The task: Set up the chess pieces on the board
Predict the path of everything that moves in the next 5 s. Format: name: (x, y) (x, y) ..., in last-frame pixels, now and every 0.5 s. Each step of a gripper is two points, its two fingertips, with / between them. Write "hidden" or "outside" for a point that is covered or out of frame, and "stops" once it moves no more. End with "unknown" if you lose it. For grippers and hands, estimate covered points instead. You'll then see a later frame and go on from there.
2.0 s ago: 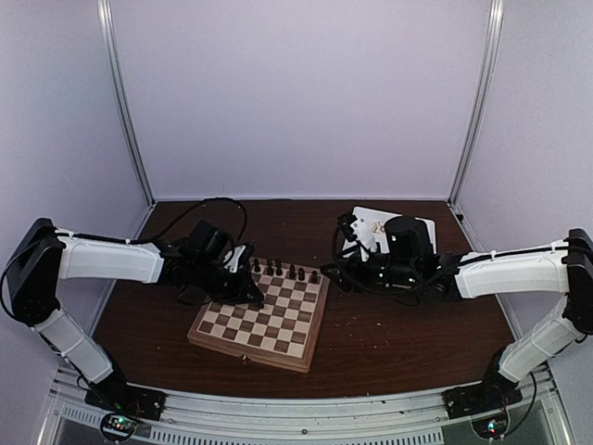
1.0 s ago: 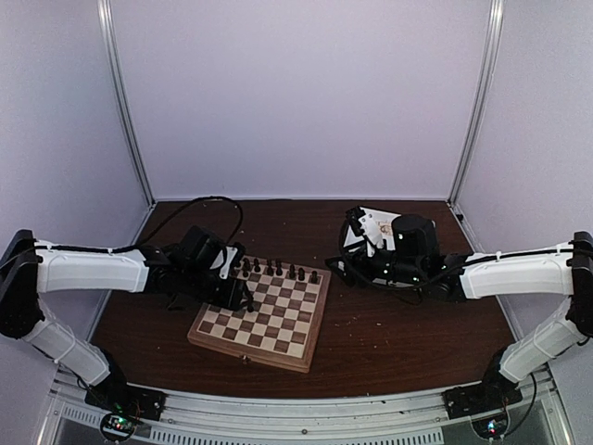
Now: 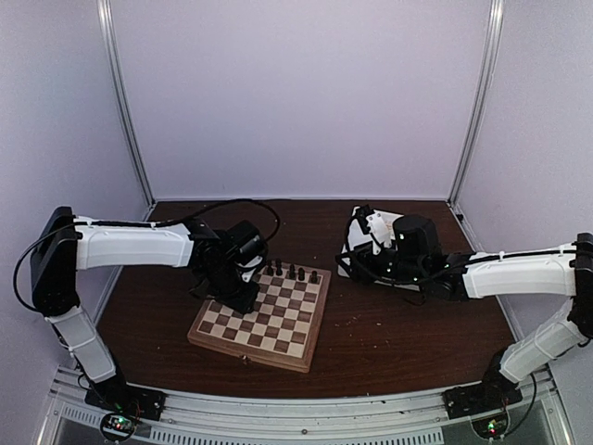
robot's left gripper: (240, 304)/(252, 310) (247, 303)/(256, 307) (249, 302)/(254, 304) (247, 302)/(252, 305) (252, 292)/(255, 294) (255, 280)/(258, 281) (250, 276)/(253, 278) (253, 273)/(256, 274) (251, 271)/(258, 276) (249, 265)/(260, 271) (243, 239)/(259, 248)
robot's right gripper: (337, 258)/(355, 250) (338, 257)/(357, 249) (339, 256)/(357, 248) (339, 256)/(357, 249) (340, 257)/(358, 250) (343, 256)/(361, 248) (344, 255)/(362, 248) (345, 255)/(363, 247) (346, 255)/(364, 248) (348, 257)/(366, 249) (360, 242)/(381, 239)

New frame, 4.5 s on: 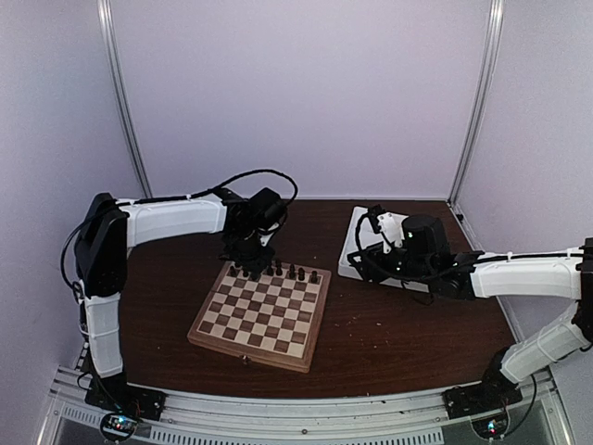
robot's left gripper: (249, 263)/(260, 270) (241, 239)/(259, 249) (233, 245)/(261, 259) (230, 241)/(263, 254) (233, 244)/(265, 257) (234, 245)/(265, 259) (235, 247)/(266, 261) (236, 249)/(267, 263) (239, 249)/(270, 263) (242, 251)/(273, 265) (249, 254)/(276, 261)
robot's right gripper: (349, 257)/(367, 250) (360, 242)/(382, 240) (358, 260)/(380, 259) (351, 261)/(371, 261) (354, 262)/(365, 263) (367, 251)/(370, 251) (361, 255)/(372, 255) (360, 266)/(371, 266) (371, 266)/(374, 265) (375, 240)/(378, 239) (325, 264)/(327, 263)

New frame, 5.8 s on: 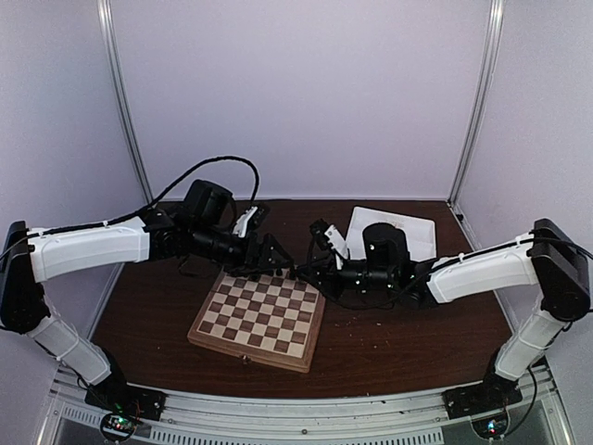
robot's left gripper: (271, 269)/(292, 263) (254, 268)/(277, 265) (250, 270)/(274, 268) (248, 275)/(272, 276) (259, 297)/(282, 307) (276, 300)/(295, 310) (283, 305)/(295, 312) (286, 309)/(289, 311) (284, 296)/(287, 298) (271, 267)/(274, 269) (265, 261)/(267, 262)
robot's right gripper: (295, 273)/(297, 271) (283, 307)/(285, 305) (284, 309)/(289, 304) (288, 306)/(299, 295) (319, 276)/(337, 265) (352, 260)/(373, 251) (359, 260)/(381, 252) (361, 261)/(382, 253) stops

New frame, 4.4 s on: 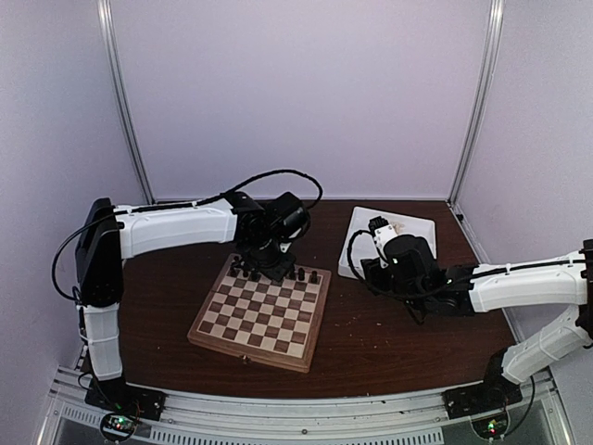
robot's left gripper: (274, 270)/(276, 272) (265, 260)/(267, 262) (267, 265)/(270, 267) (265, 271)/(268, 273) (265, 274)/(268, 276) (262, 272)/(271, 277) (258, 257)/(269, 263) (235, 248)/(260, 260) (229, 229)/(261, 244) (231, 222)/(263, 238) (232, 222)/(264, 238)
robot's right gripper: (362, 262)/(384, 254) (364, 261)/(386, 253) (365, 261)/(387, 254) (365, 262)/(387, 254) (366, 262)/(387, 254) (367, 260)/(389, 252) (364, 256)/(389, 247) (364, 242)/(401, 236) (367, 240)/(401, 240) (352, 251)/(385, 253) (348, 265)/(380, 269)

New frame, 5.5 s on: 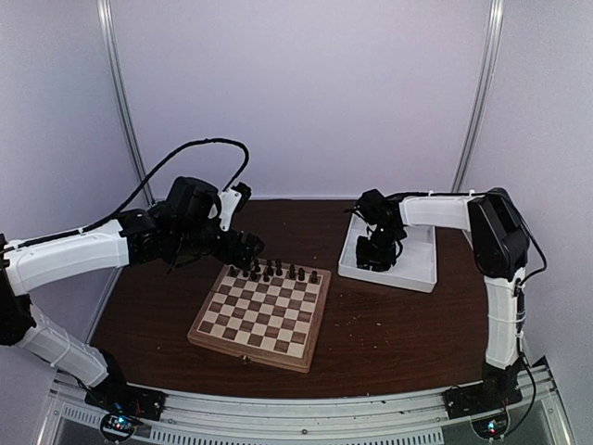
dark chess pawn: hidden (360, 263) (360, 263) (360, 263) (360, 263) (367, 262) (371, 261) (356, 256) (331, 252) (310, 253) (301, 252)
robot's left gripper: (230, 230)/(262, 246) (226, 230)/(258, 247) (225, 235)/(256, 252) (224, 236)/(255, 253) (224, 237)/(256, 254) (225, 238)/(256, 254) (228, 249)/(259, 262) (241, 252)/(267, 264) (262, 261)/(279, 284) (278, 261)/(281, 292) (288, 257)/(288, 287)
robot's right gripper: (361, 270)/(374, 272) (374, 271)/(375, 272) (366, 261)/(382, 264) (357, 254)/(366, 254) (354, 262)/(363, 260) (361, 263)/(364, 262) (367, 248)/(370, 247) (356, 245)/(359, 244) (319, 254)/(321, 253) (306, 248)/(307, 248) (297, 247)/(297, 247)

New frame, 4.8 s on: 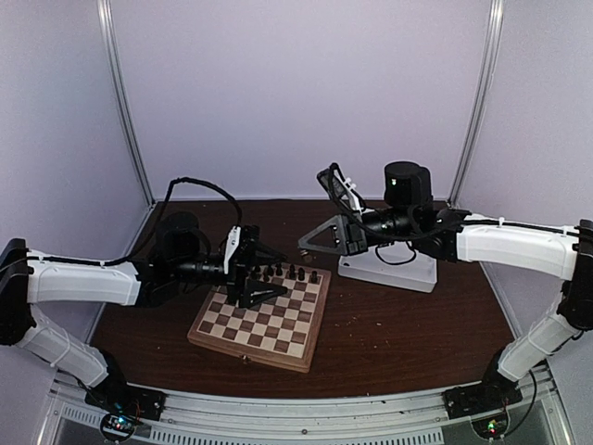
dark chess pawn: (303, 250) (298, 256) (297, 258) (297, 260) (296, 262) (297, 263) (298, 260) (325, 237) (342, 235) (351, 234) (353, 234)
robot's left gripper: (286, 260)/(286, 290) (293, 258)/(293, 287) (297, 263)/(295, 287) (298, 262)/(296, 285) (298, 265)/(297, 278) (299, 270)/(298, 274) (296, 281)/(296, 285) (274, 275)/(275, 278) (258, 302)/(258, 305) (249, 312)/(249, 317) (252, 306)/(251, 320)
robot's right gripper: (299, 246)/(299, 246) (294, 252)/(294, 252) (293, 253)/(293, 253) (292, 256)/(292, 256) (292, 258)/(292, 258) (292, 258)/(292, 258) (294, 254)/(295, 254) (329, 232)/(331, 233) (340, 230)/(342, 230) (350, 228)/(351, 229) (351, 229)/(352, 230)

